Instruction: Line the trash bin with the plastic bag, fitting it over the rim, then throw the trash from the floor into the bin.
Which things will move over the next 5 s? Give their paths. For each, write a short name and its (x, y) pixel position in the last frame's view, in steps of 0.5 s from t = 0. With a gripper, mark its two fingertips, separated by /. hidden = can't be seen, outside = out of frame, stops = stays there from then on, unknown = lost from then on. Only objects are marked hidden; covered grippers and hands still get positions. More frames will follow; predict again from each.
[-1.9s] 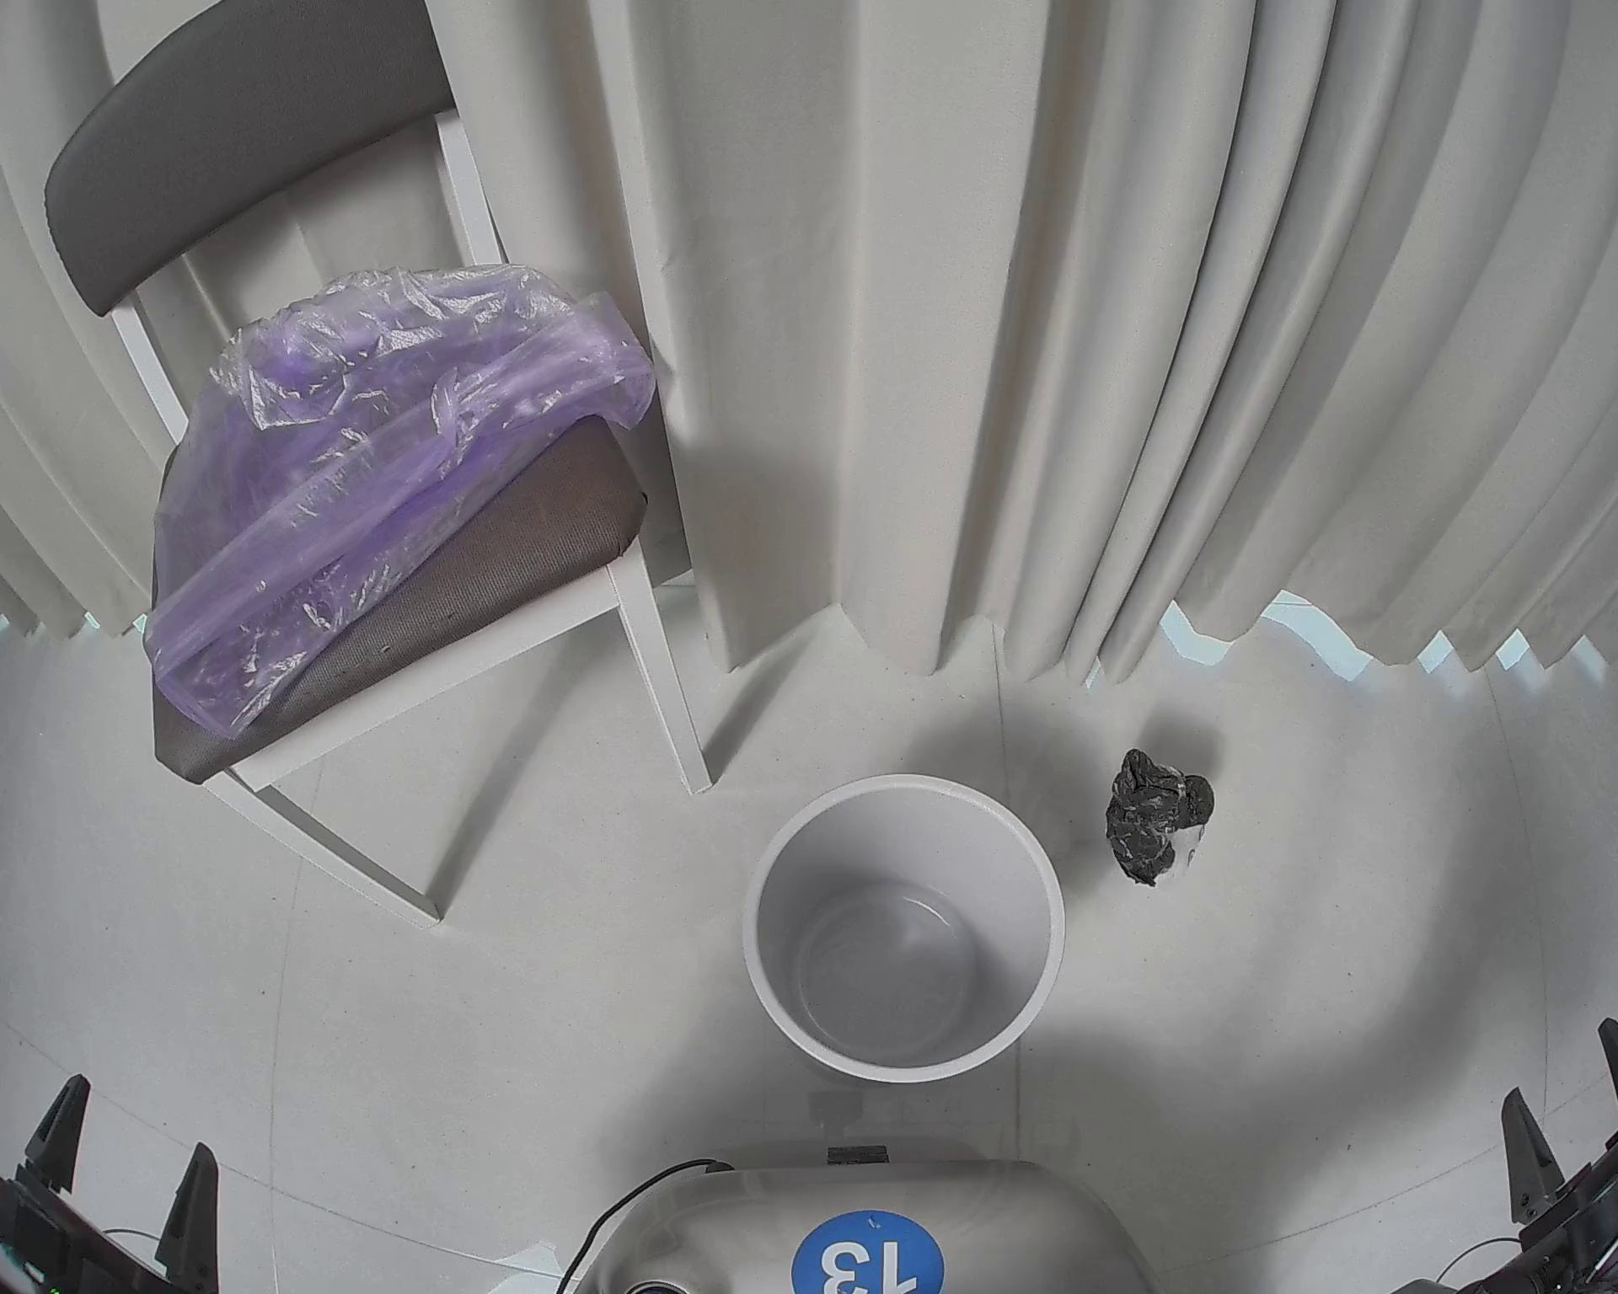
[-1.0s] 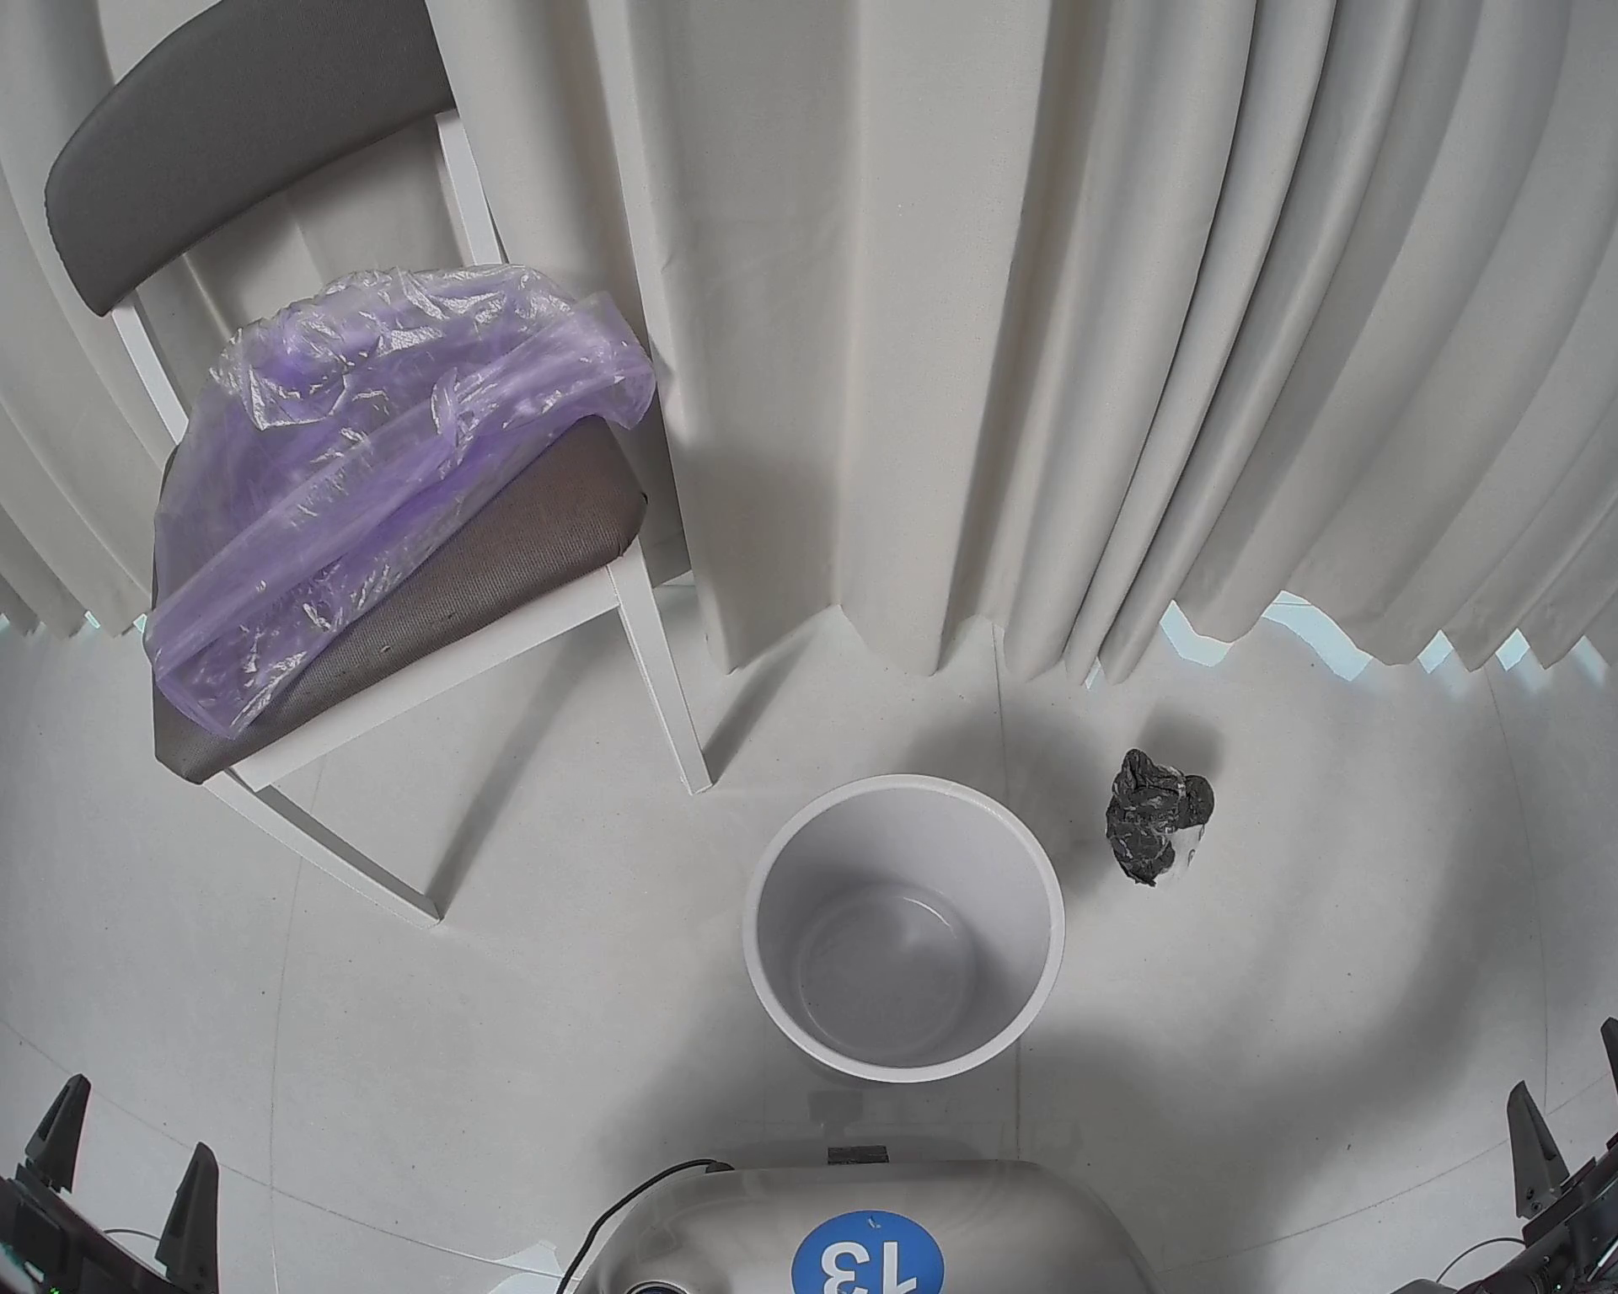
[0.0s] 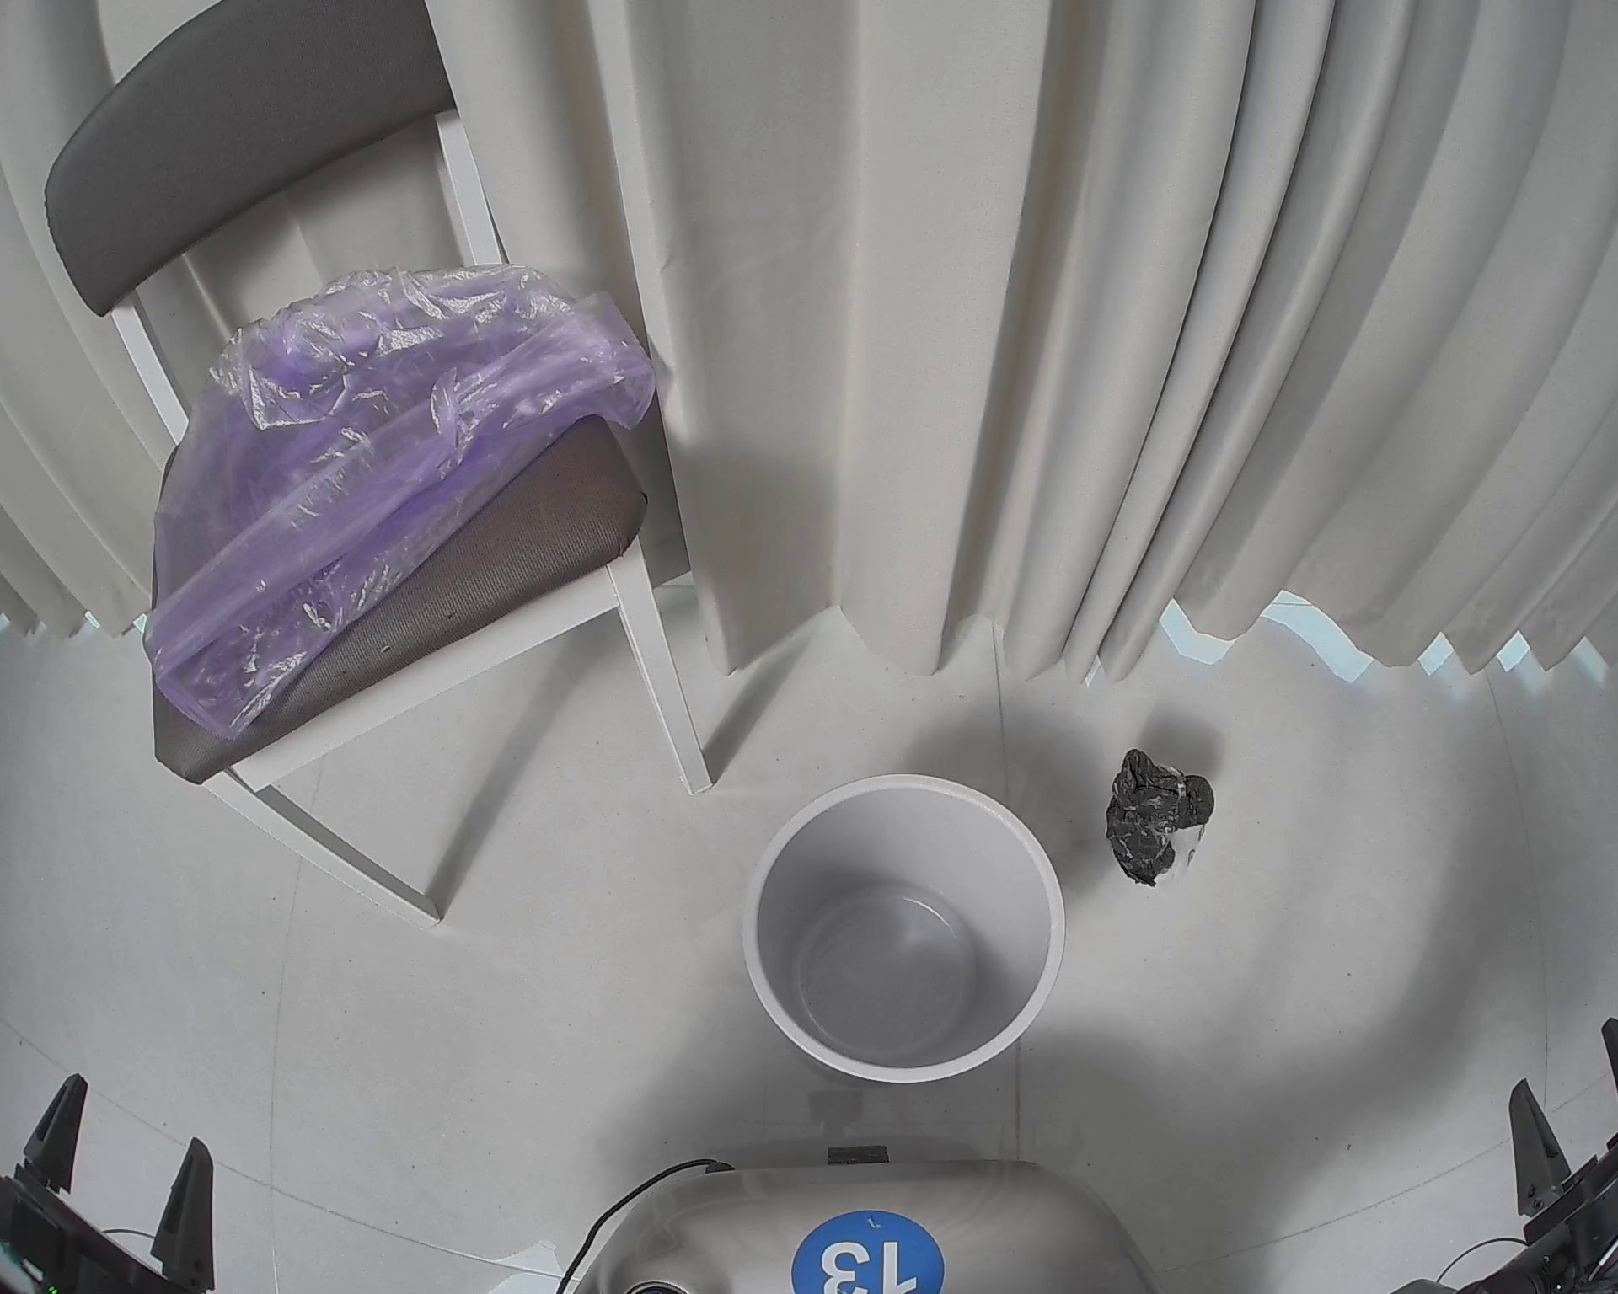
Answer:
robot's left gripper: (92, 1087)/(211, 1153) (91, 1087)/(210, 1151) (93, 1088)/(210, 1151) (92, 1087)/(207, 1149) (78, 1067)/(191, 1140) outside/(38, 1059) outside/(15, 903) outside/(105, 845) (30, 699)/(146, 755) (82, 662)/(197, 716) (79, 630)/(192, 687)
robot's right gripper: (1526, 1083)/(1609, 1027) (1538, 1073)/outside (1586, 1032)/outside (1589, 1040)/outside outside outside outside (1569, 471)/outside (1470, 500)/(1548, 545) (1467, 484)/(1545, 531) (1467, 478)/(1545, 529)

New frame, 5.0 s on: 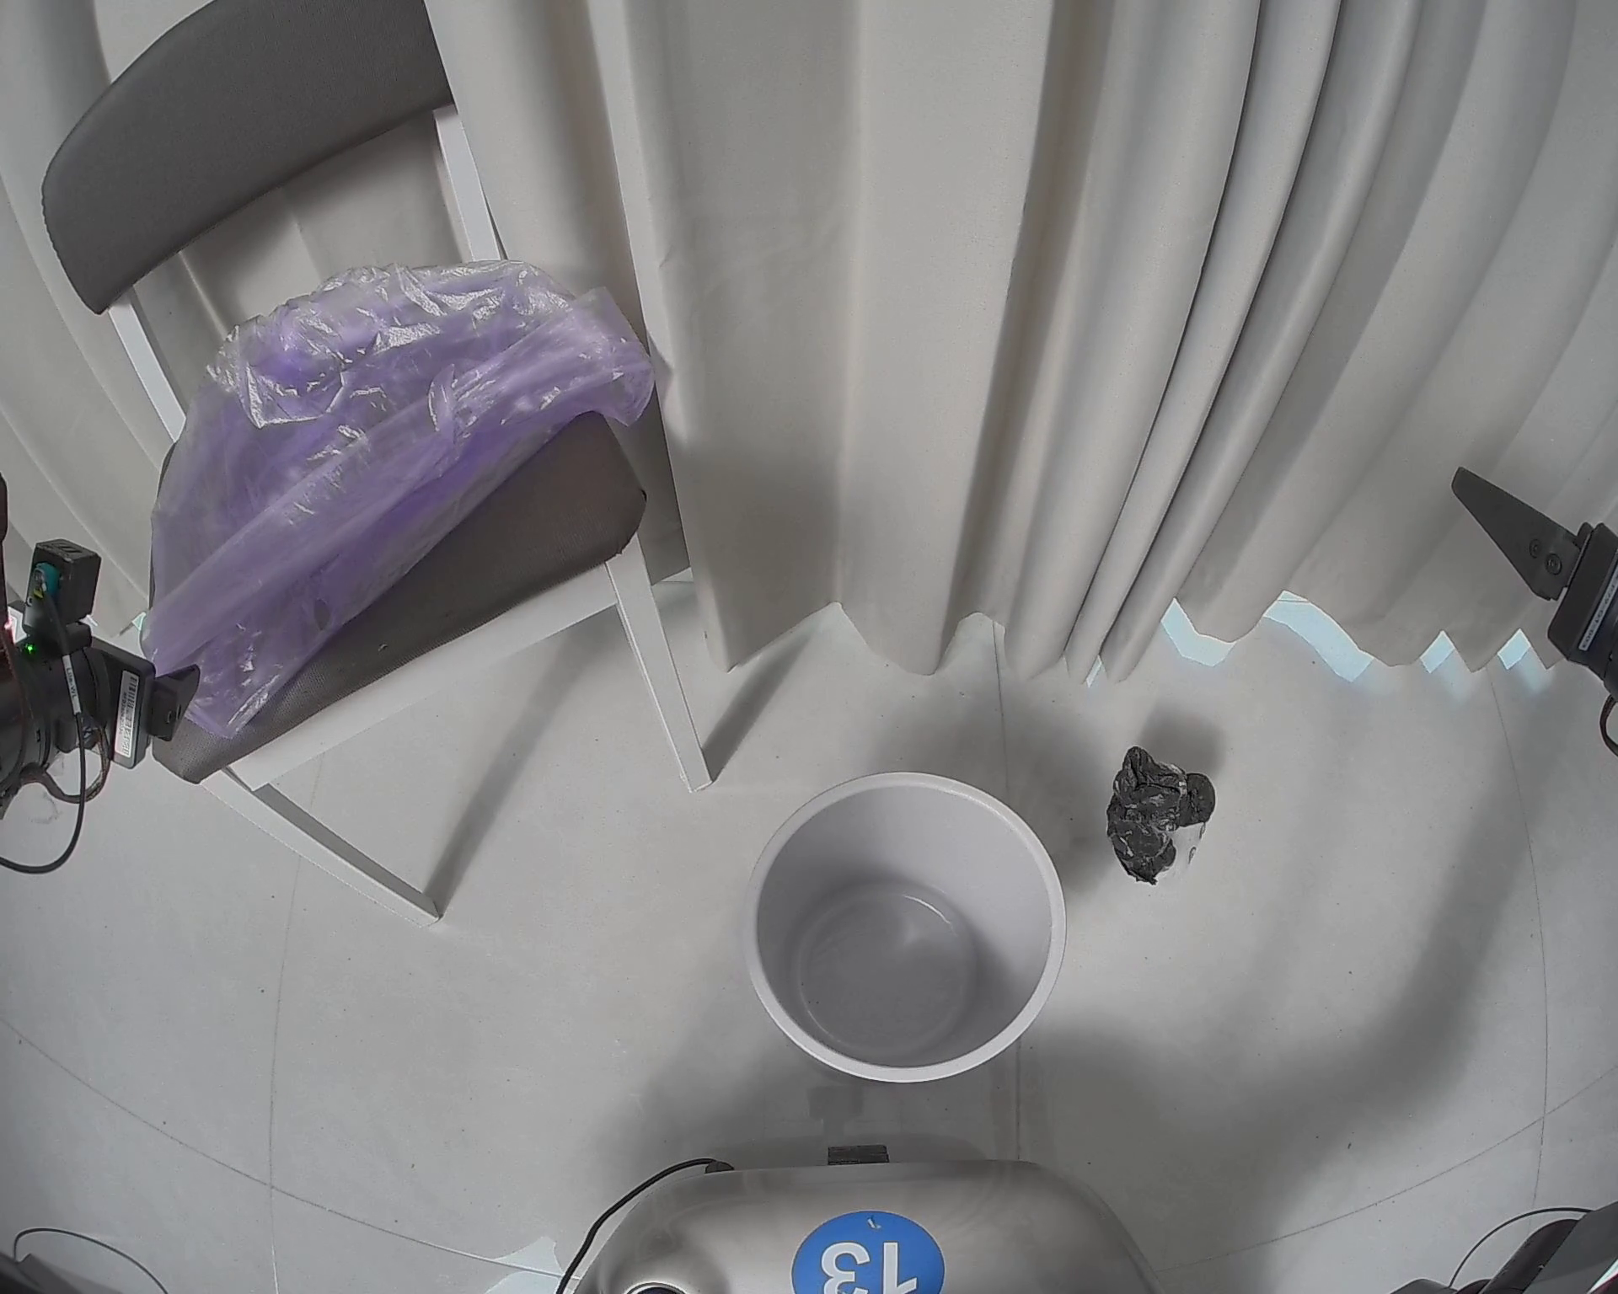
robot's left gripper: (79, 630)/(192, 687) (88, 637)/(201, 706) (77, 614)/(189, 680) (51, 600)/(161, 666) (58, 614)/(167, 679) (57, 615)/(165, 678) (29, 591)/(138, 651) (17, 575)/(126, 632) (58, 602)/(91, 619) (68, 613)/(73, 615) (66, 538)/(71, 541)
robot's right gripper: (1467, 478)/(1545, 529) (1451, 491)/(1530, 542) (1439, 493)/(1519, 546) (1438, 492)/(1517, 546) (1434, 492)/(1513, 545) (1433, 491)/(1512, 545) (1436, 484)/(1514, 538) (1436, 481)/(1515, 536) (1437, 481)/(1515, 536) (1436, 483)/(1514, 538) (1379, 512)/(1461, 554)

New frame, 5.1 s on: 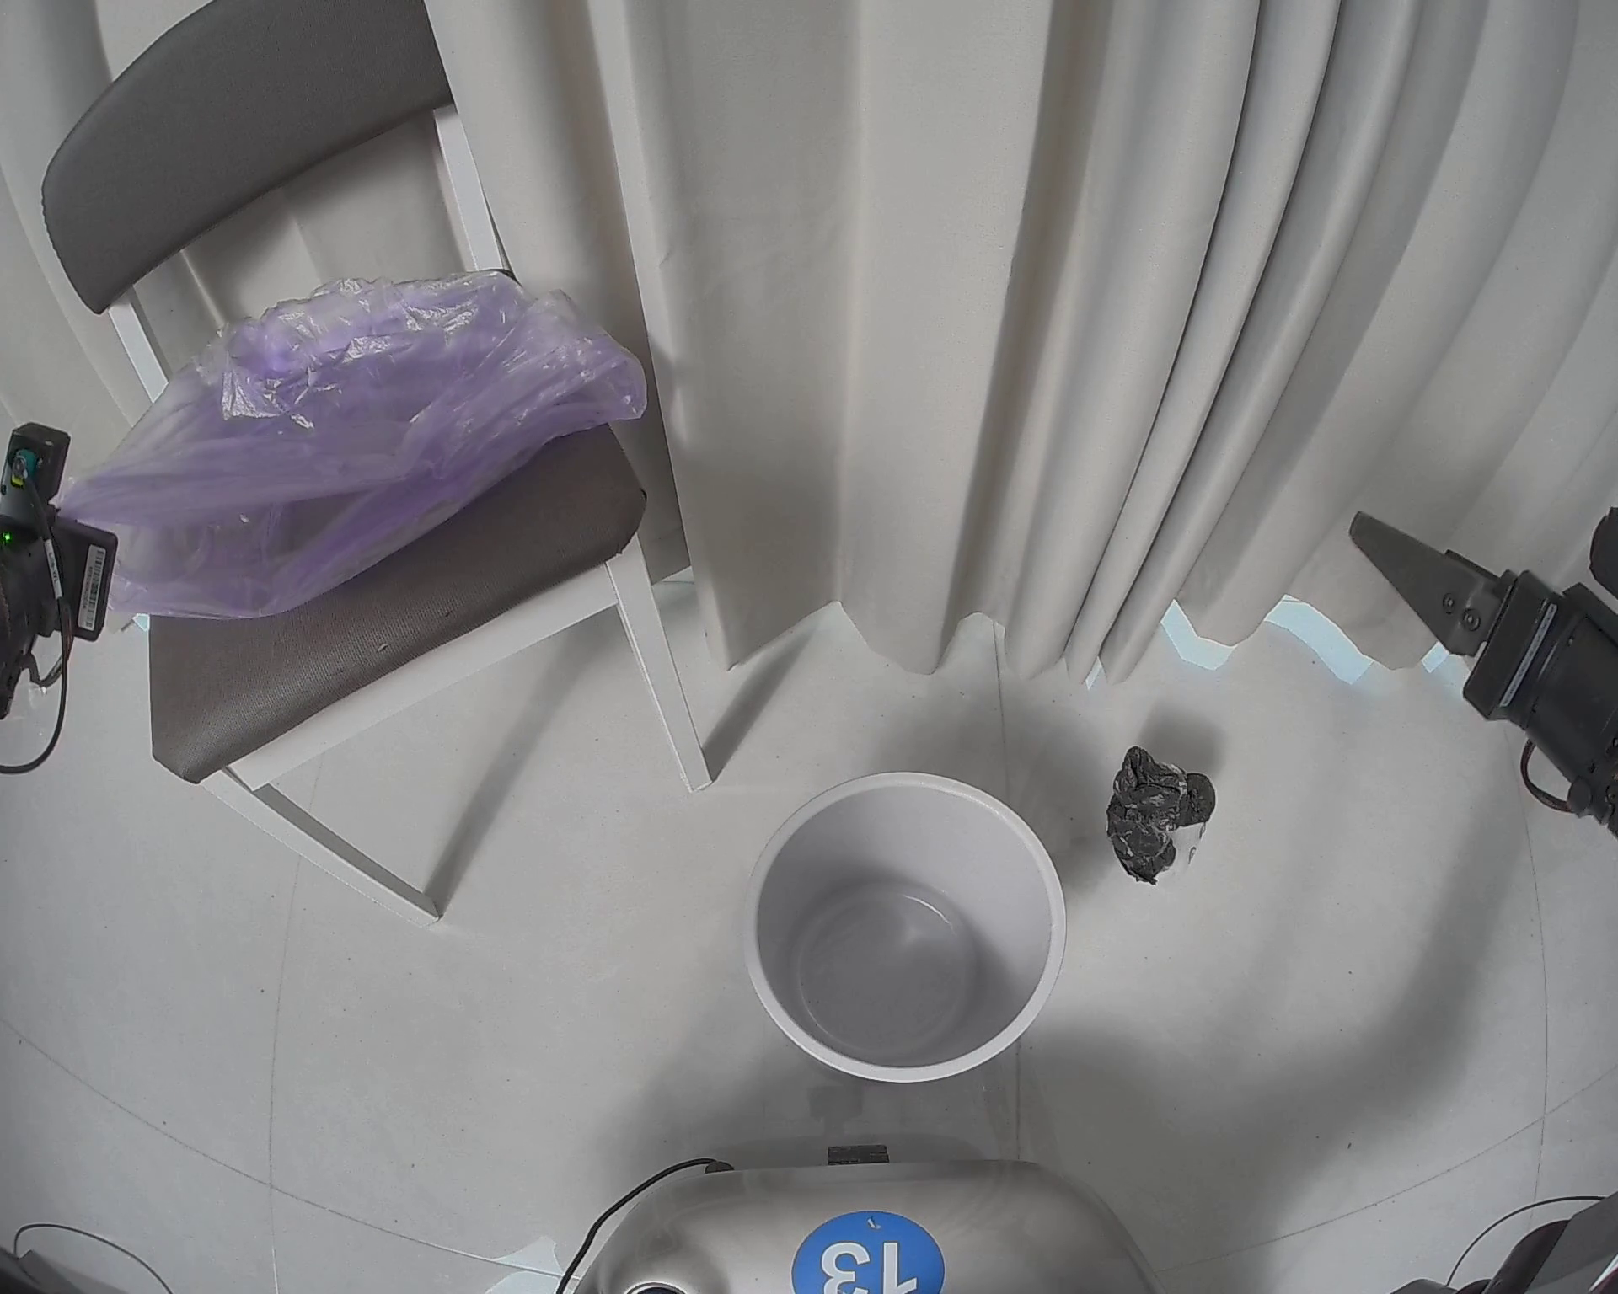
purple plastic bag: (344, 437) (359, 420) (384, 404) (369, 374) (384, 341) (379, 346) (367, 365) (336, 376) (304, 386) stops
robot's left gripper: (70, 517)/(76, 519) (91, 437)/(97, 438) (118, 359)/(125, 357) (125, 221)/(132, 218) (138, 125)/(145, 121) (145, 82)/(152, 78) (129, 48)/(136, 43) (122, 41)/(129, 35) (104, 39)/(111, 34) (87, 33)/(93, 27) (84, 21)/(90, 15)
robot's right gripper: (1357, 532)/(1441, 568) (1288, 625)/(1384, 632) (1229, 730)/(1333, 700) (1154, 845)/(1268, 777) (978, 797)/(1136, 746) (803, 762)/(989, 726) (721, 689)/(912, 676) (646, 721)/(833, 703) (597, 701)/(775, 688) (602, 563)/(777, 573) (572, 569)/(752, 573)

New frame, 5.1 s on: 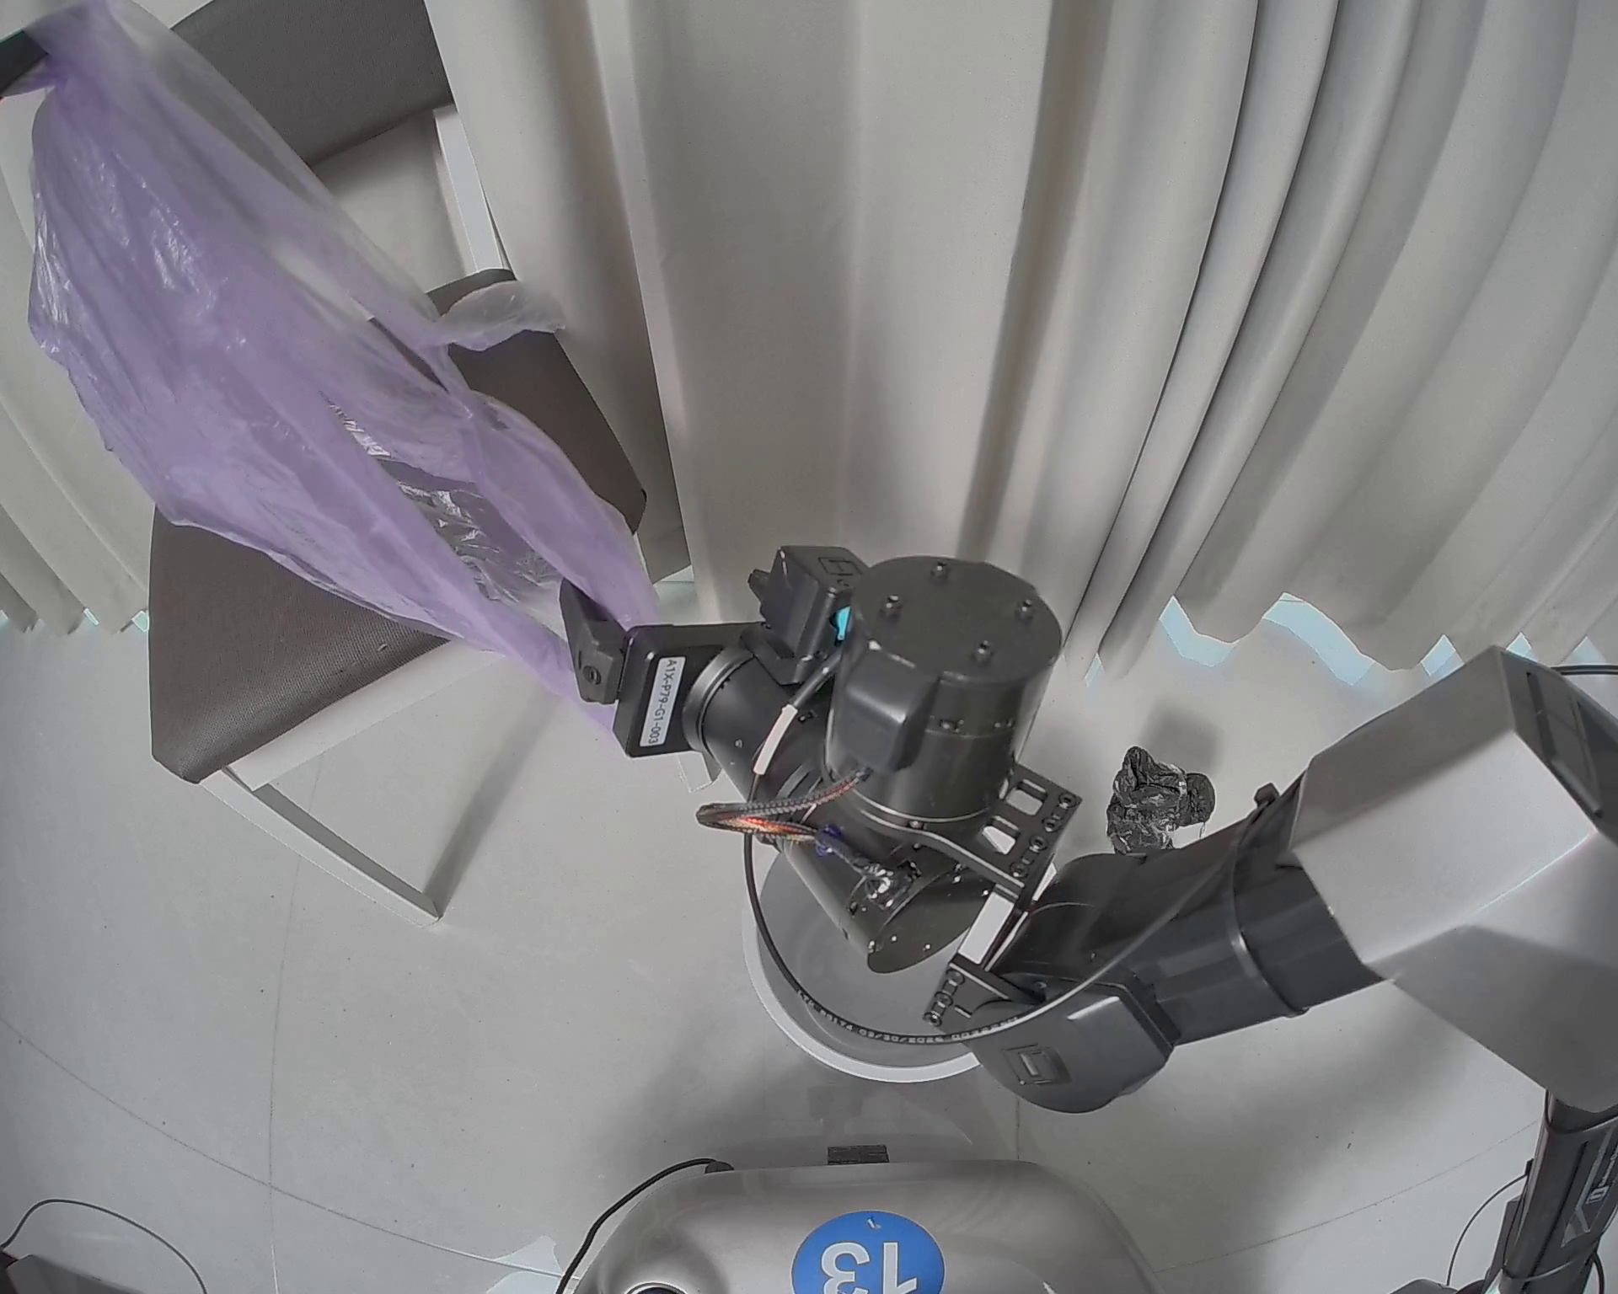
purple plastic bag: (298, 379) (276, 402) (257, 421) (239, 441) (233, 447) (256, 455) (373, 493) (545, 645) (681, 763) (783, 839) (863, 902)
robot's left gripper: (85, 17)/(91, 11) (78, 9)/(84, 3) (67, 8)/(73, 2) (56, 10)/(62, 3) (55, 10)/(61, 4) (54, 22)/(59, 16) (58, 159)/(64, 155) (82, 499)/(87, 500) (184, 646)/(190, 649) (319, 708)/(324, 713) (595, 714)/(602, 720)
robot's right gripper: (564, 584)/(744, 585) (541, 650)/(716, 642) (523, 709)/(691, 694) (505, 762)/(673, 738) (495, 783)/(662, 756) (549, 779)/(602, 770) (645, 753)/(654, 751) (982, 747)/(990, 745) (1238, 763)/(1244, 760) (1255, 775)/(1261, 770) (1145, 853)/(1151, 846)

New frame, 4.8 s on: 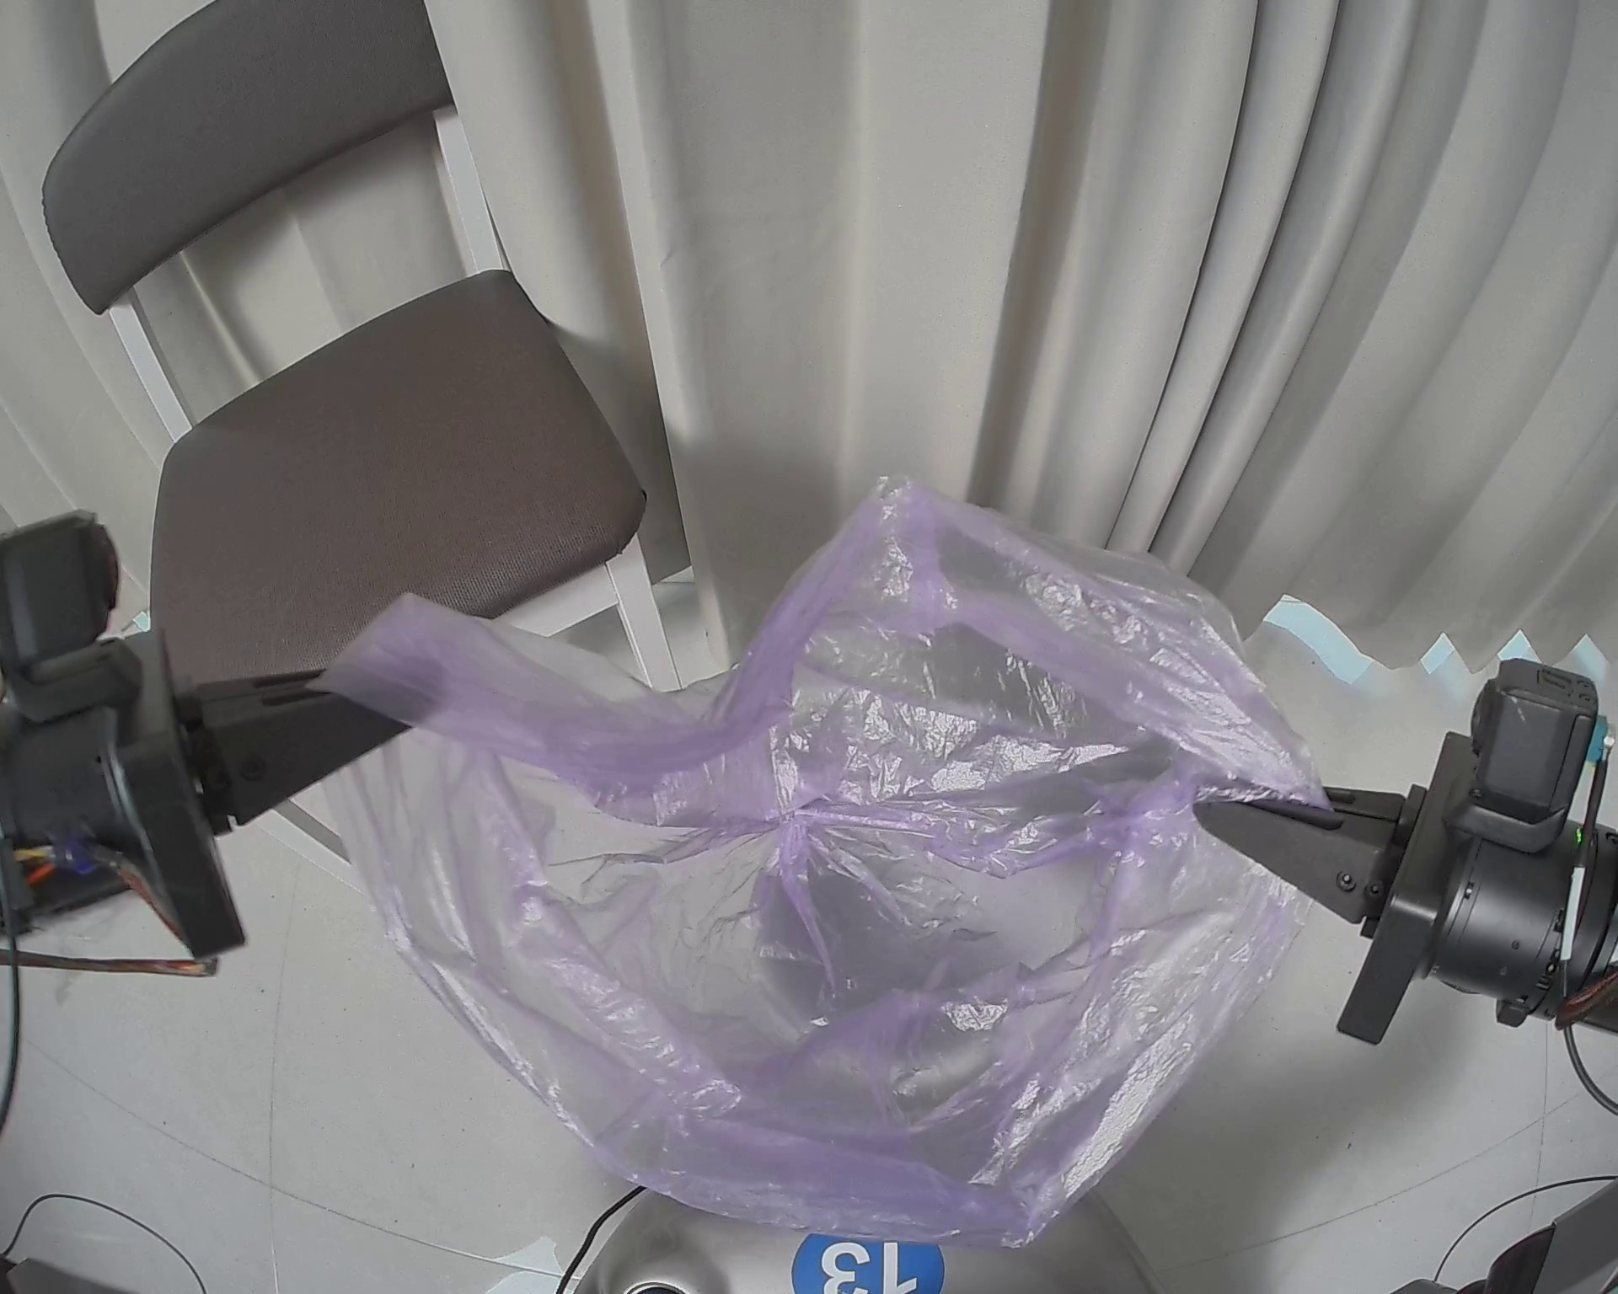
purple plastic bag: (842, 874) (894, 942) (932, 976) (952, 954) (976, 940) (980, 919) (965, 926) (935, 935) (906, 953) (901, 964) (904, 969)
robot's left gripper: (465, 706)/(471, 711) (731, 821)/(739, 826) (805, 837)/(813, 842) (846, 845)/(853, 847) (883, 850)/(889, 853) (851, 826)/(857, 828) (828, 866)/(833, 867) (749, 851)/(754, 851) (682, 915)/(687, 916) (683, 885)/(688, 886) (694, 906)/(698, 908)
robot's right gripper: (1199, 813)/(1205, 807) (1088, 932)/(1094, 924) (1056, 950)/(1062, 944) (1077, 909)/(1082, 904) (1097, 901)/(1102, 897) (1126, 831)/(1131, 829) (1094, 852)/(1099, 850) (1080, 852)/(1086, 850) (1091, 934)/(1096, 931) (1104, 929)/(1109, 924) (1125, 963)/(1129, 958)

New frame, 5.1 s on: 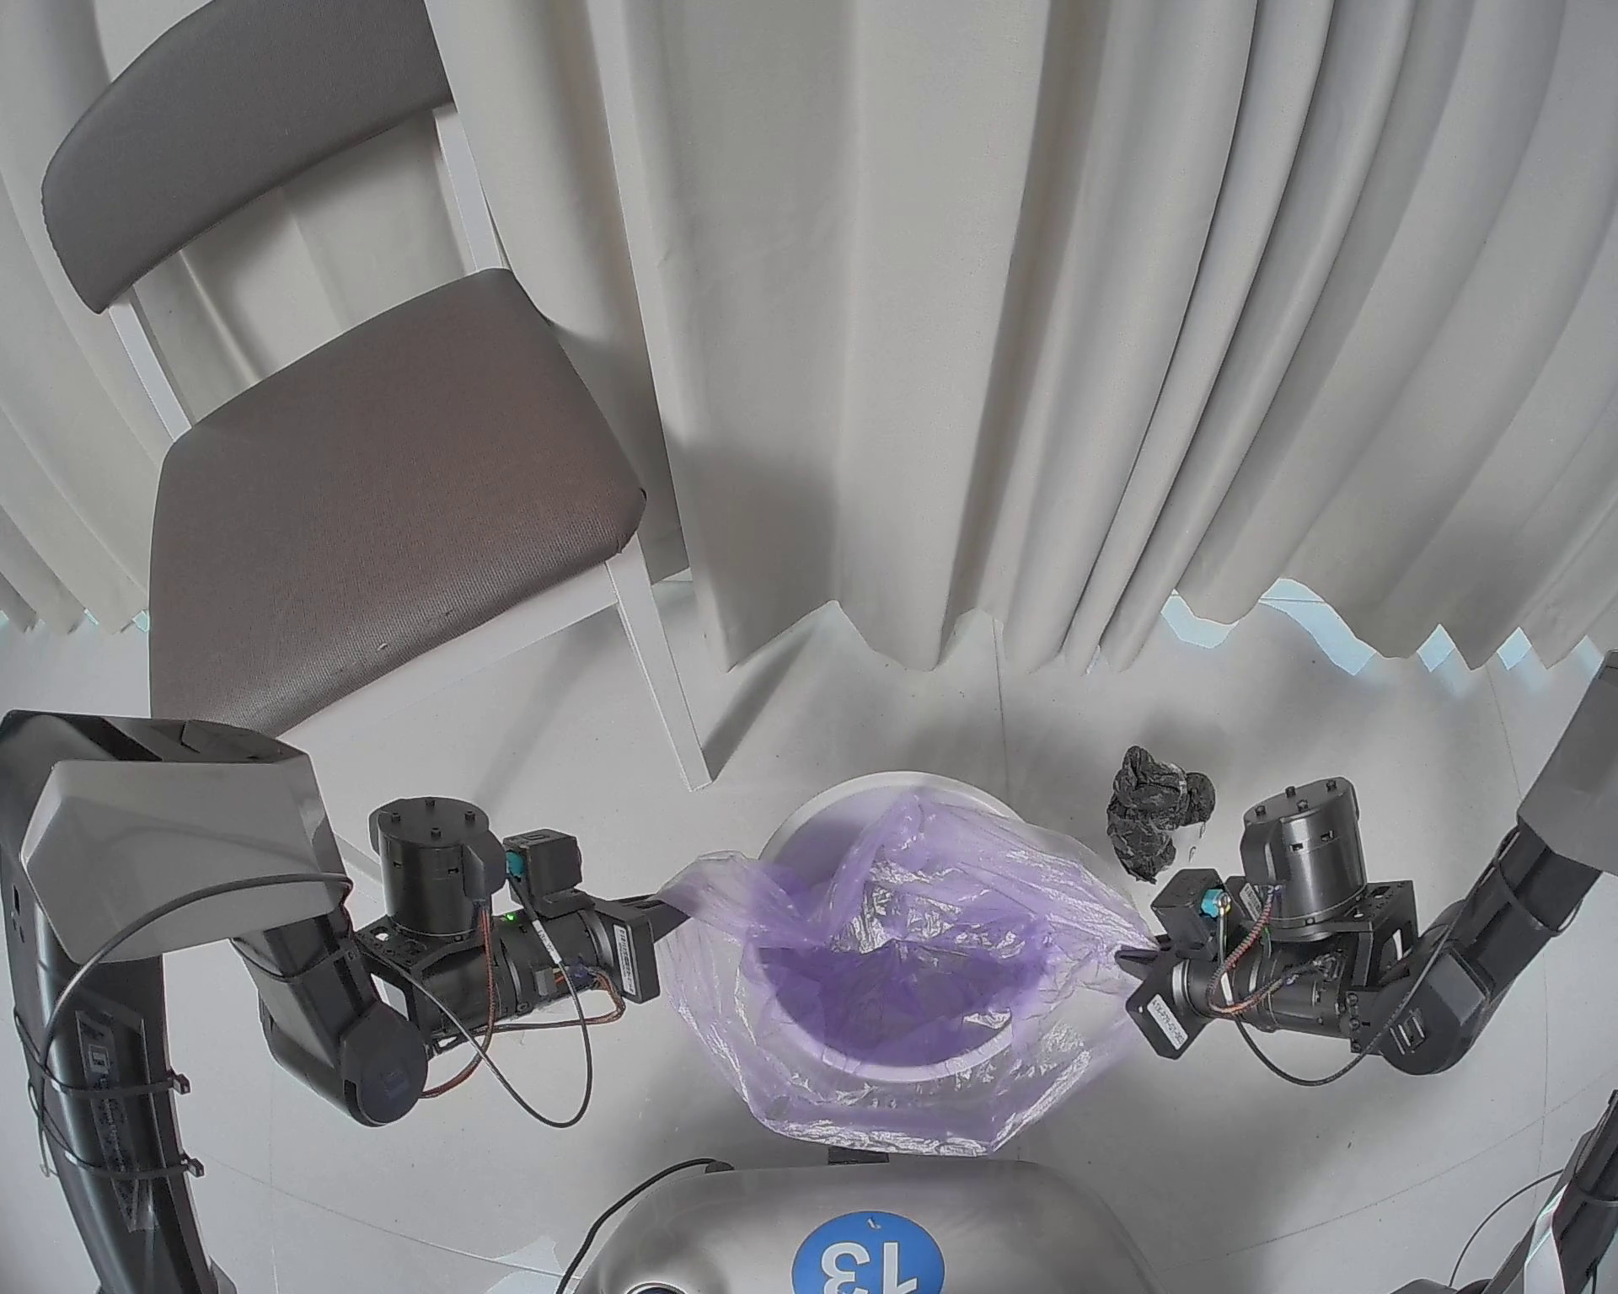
purple plastic bag: (905, 970) (889, 958) (873, 945) (878, 948) (888, 954) (892, 961) stops
robot's left gripper: (692, 906)/(697, 908) (677, 878)/(682, 880) (681, 862)/(686, 864) (687, 897)/(692, 899) (654, 904)/(659, 907) (661, 912)/(666, 916) (679, 930)/(683, 933) (681, 930)/(685, 933) (666, 932)/(671, 935) (652, 927)/(657, 930) (672, 929)/(677, 931)
robot's right gripper: (1117, 949)/(1122, 944) (1048, 916)/(1052, 911) (1004, 878)/(1009, 874) (1064, 882)/(1069, 878) (1101, 919)/(1105, 914) (1120, 915)/(1125, 911) (1089, 970)/(1145, 904) (1100, 991)/(1179, 883) (1081, 895)/(1170, 773) (1193, 856)/(1285, 760) (1312, 859)/(1405, 779)

